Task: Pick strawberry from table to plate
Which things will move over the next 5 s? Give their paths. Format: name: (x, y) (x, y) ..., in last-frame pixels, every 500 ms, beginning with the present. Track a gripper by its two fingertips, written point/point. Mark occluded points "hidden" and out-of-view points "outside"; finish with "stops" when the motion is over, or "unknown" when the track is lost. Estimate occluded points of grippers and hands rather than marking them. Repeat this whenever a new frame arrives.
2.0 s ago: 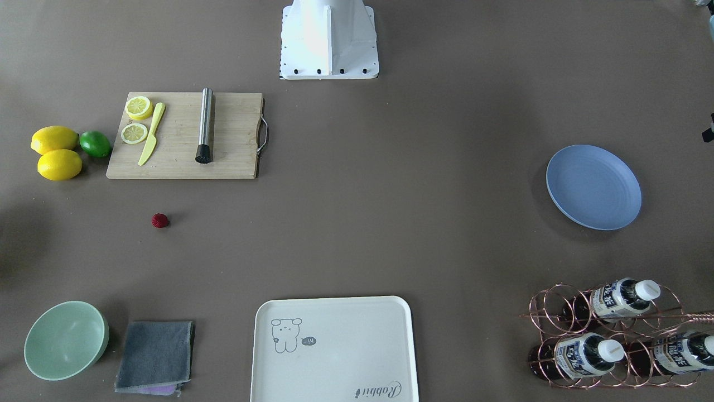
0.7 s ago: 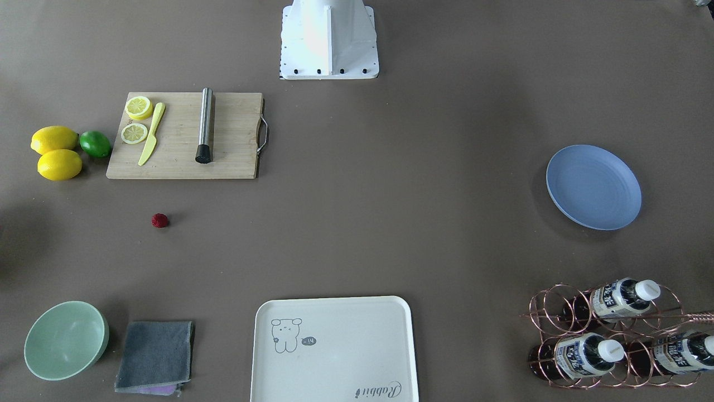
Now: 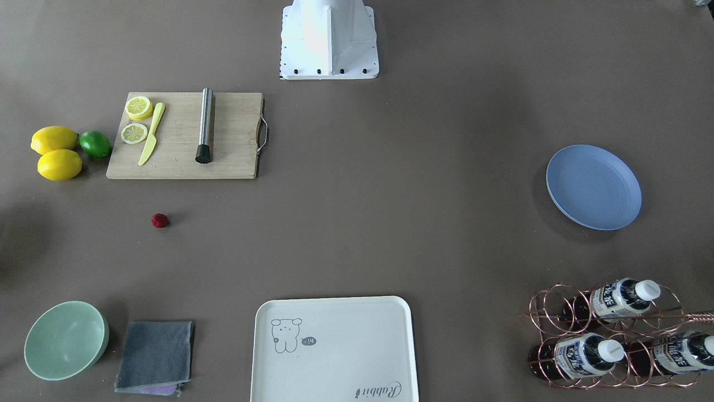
blue plate: (594, 186) (594, 186) (594, 186) (594, 186) (594, 186) (594, 186) (594, 186) (583, 190) (562, 198) (541, 206) (479, 206)
robot's left gripper: outside outside outside outside/(710, 142) (703, 177)/(668, 173) (675, 192)/(645, 188) (658, 196)/(632, 191) (641, 197)/(621, 193) (626, 197)/(624, 196) (596, 203)/(594, 203) (511, 202)/(509, 202)
robot's right gripper: outside outside outside outside outside outside outside outside outside (38, 197)/outside (124, 200)/(82, 209)

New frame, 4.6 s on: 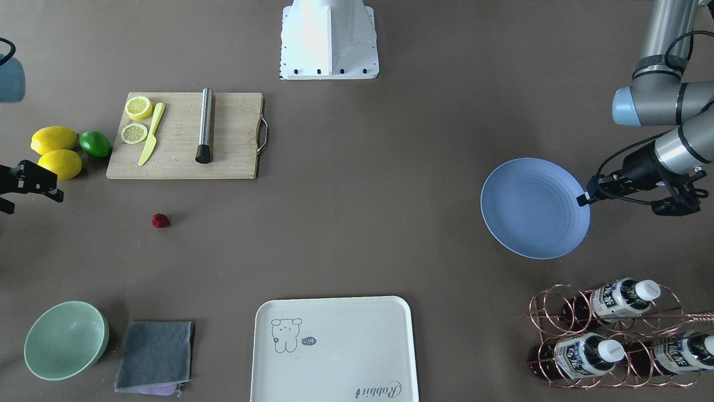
blue plate: (535, 208) (460, 205) (390, 202) (372, 192) (355, 182) stops
red strawberry: (161, 221) (161, 221) (161, 221) (163, 220) (165, 219) (207, 205) (253, 190) (295, 177) (321, 177) (347, 177) (354, 176)
robot's left gripper: (579, 202)/(577, 202) (489, 201)/(487, 201) (434, 190)/(433, 191) (416, 183)/(415, 183) (402, 171)/(400, 171) (403, 162)/(382, 163) (439, 161)/(408, 162) (528, 171)/(497, 168) (580, 174)/(549, 169) (595, 173)/(564, 168) (596, 173)/(565, 168)
robot's right gripper: (61, 198)/(16, 209) (141, 201)/(99, 210) (180, 207)/(141, 214) (184, 219)/(149, 225) (177, 222)/(159, 225) (179, 220)/(165, 223) (228, 203)/(214, 206) (312, 178)/(299, 180) (351, 174)/(339, 175) (359, 177)/(346, 178) (363, 179)/(334, 180)

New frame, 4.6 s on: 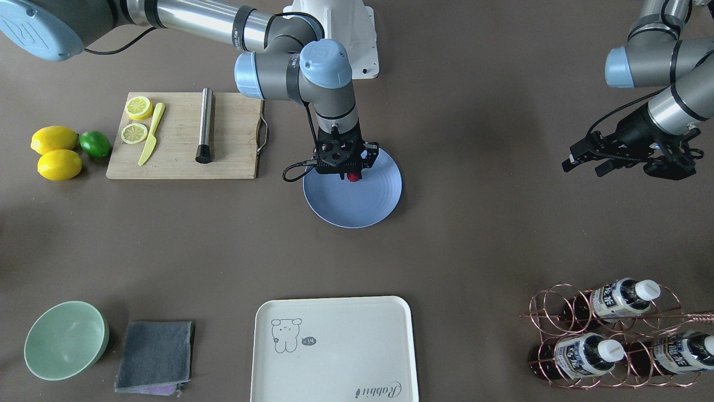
robot's left gripper: (595, 173)/(564, 168) (598, 174)/(567, 169) (642, 177)/(607, 171) outside/(703, 159) outside outside outside outside outside stops
robot's right gripper: (360, 178)/(345, 178) (355, 181)/(317, 182) (231, 204)/(185, 213) (39, 215)/outside outside outside outside outside outside stops

